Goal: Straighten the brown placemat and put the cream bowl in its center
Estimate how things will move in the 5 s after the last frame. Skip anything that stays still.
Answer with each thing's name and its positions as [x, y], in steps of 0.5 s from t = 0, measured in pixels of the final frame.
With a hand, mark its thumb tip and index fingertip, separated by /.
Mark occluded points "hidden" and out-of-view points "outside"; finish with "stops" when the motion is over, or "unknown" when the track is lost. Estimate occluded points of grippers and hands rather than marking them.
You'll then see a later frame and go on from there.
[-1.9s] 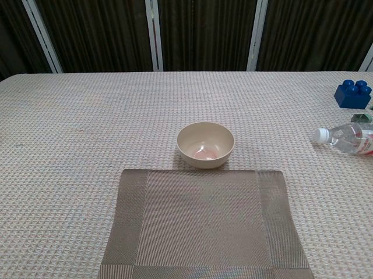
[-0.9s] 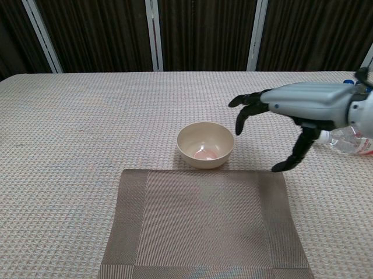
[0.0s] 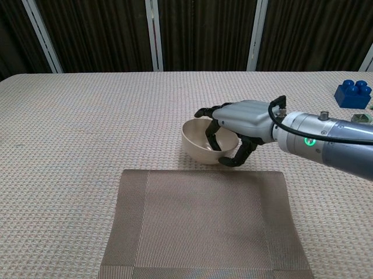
cream bowl: [210, 141] [251, 90] [315, 91] [312, 110] stops
left robot hand: outside outside outside outside outside [0, 224]/[30, 171] [46, 258]/[67, 239] [82, 278]/[99, 278] [103, 278]/[114, 278] [106, 278]/[115, 278] [112, 257]/[119, 256]
right robot hand: [220, 160]/[218, 150] [260, 108]/[258, 98] [322, 106]/[321, 97] [329, 127]/[302, 87] outside outside outside outside outside outside outside

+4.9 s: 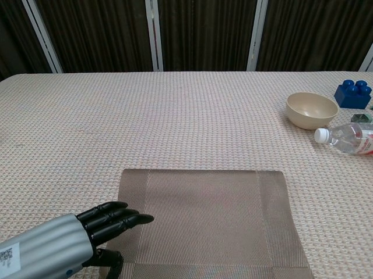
brown placemat: [204, 227] [204, 225] [189, 196] [182, 192] [182, 192] [182, 192] [182, 192] [182, 192] [185, 193] [207, 192] [240, 182]
left robot hand: [104, 278]/[111, 278] [143, 170]/[149, 165] [109, 110]/[112, 106] [68, 110]/[73, 54] outside outside outside outside outside outside outside
right robot hand: outside outside outside outside outside [351, 245]/[308, 206] [310, 253]/[278, 224] [292, 243]/[271, 223] [292, 232]/[283, 222] [325, 201]/[318, 194] [347, 140]/[340, 136]

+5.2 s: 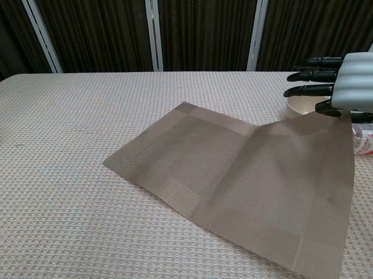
brown placemat: [249, 177] [248, 178] [248, 178] [248, 178] [248, 178] [248, 178] [251, 178] [252, 180] [239, 183] [215, 194] [199, 207]
left robot hand: outside outside [30, 150]/[57, 99] [69, 161]/[90, 125] [101, 167]/[118, 141] [110, 170]/[125, 148] [121, 162]/[135, 150] [129, 156]/[135, 152] [116, 162]/[121, 159] [88, 193]/[94, 188] [65, 232]/[72, 228]
right robot hand: [345, 118]/[338, 115] [368, 106]/[297, 77] outside outside outside outside outside outside outside outside outside

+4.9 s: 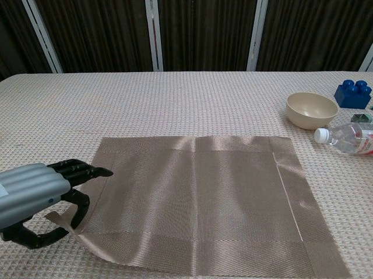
cream bowl: [311, 110] [311, 110] [311, 110] [311, 110] [311, 110] [311, 110] [310, 111] [296, 110] [264, 114] [219, 137] [184, 151]
brown placemat: [200, 206] [195, 210] stops
left robot hand: [66, 231]/[73, 227] [59, 236]/[66, 232] [34, 260]/[97, 182] outside outside outside outside outside outside outside outside
right robot hand: outside outside outside outside [372, 113]/[345, 94] [311, 121]/[302, 103] [303, 121]/[300, 111] [295, 115]/[293, 109] [279, 110]/[276, 105] [243, 130]/[239, 123] [204, 146]/[200, 138]

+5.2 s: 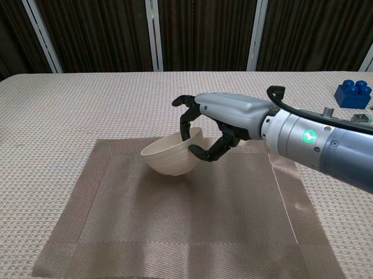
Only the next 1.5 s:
cream bowl: [173, 152] [183, 166] [188, 171] [188, 171]
right robot hand: [190, 148]/[186, 140] [212, 178]/[196, 155] [259, 193]/[206, 123] outside

